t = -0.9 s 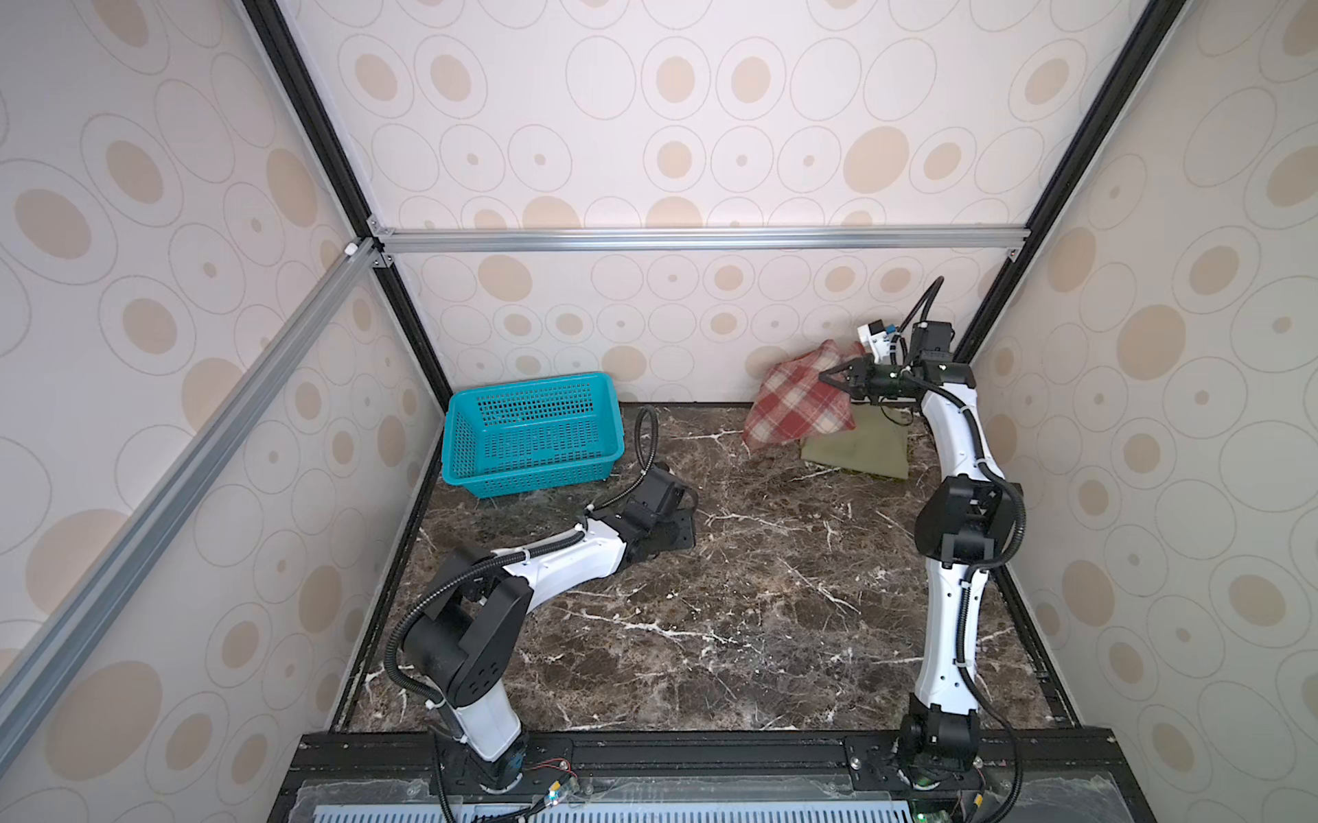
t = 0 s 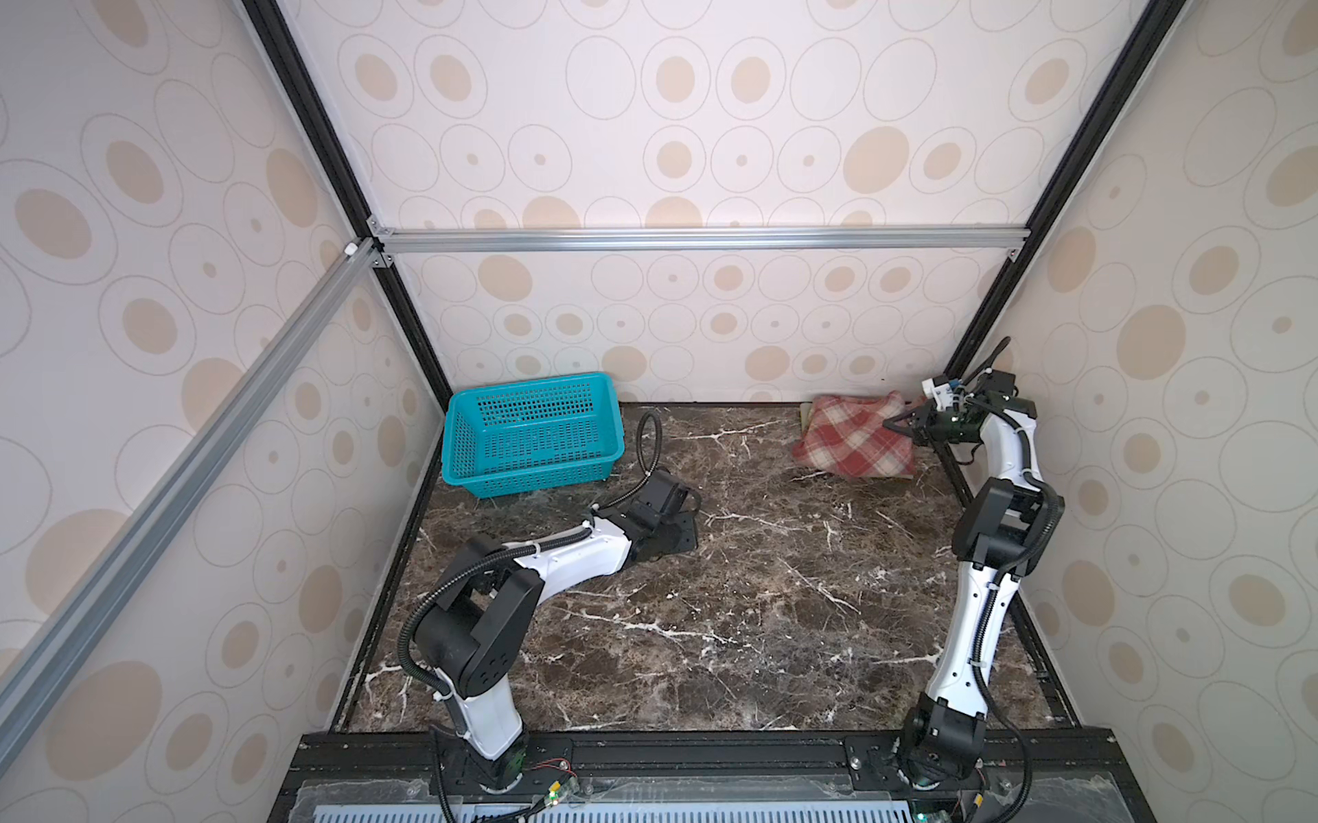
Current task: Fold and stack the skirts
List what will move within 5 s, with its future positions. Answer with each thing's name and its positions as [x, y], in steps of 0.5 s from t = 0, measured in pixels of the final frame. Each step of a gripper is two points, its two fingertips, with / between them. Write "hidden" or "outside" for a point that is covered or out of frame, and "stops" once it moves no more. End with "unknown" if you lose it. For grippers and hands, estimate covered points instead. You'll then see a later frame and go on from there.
robot's left gripper: [679, 534]/[692, 531] [677, 537]/[691, 534] [682, 535]/[695, 532] [682, 538]/[695, 535] [682, 540]/[696, 538] [678, 537]/[691, 534] [659, 515]/[681, 510] [548, 483]/[598, 469] [491, 507]/[546, 498] [483, 520]/[537, 512] [488, 516]/[541, 510]
robot's right gripper: [884, 423]/[885, 425] [888, 443]/[890, 445] [882, 429]/[884, 430] [885, 421]/[887, 422] [889, 425]/[910, 437] [906, 430]/[932, 445] [913, 433]/[941, 448] [848, 498]/[896, 509] [847, 532]/[900, 538] [845, 520]/[898, 523] [839, 519]/[891, 522]

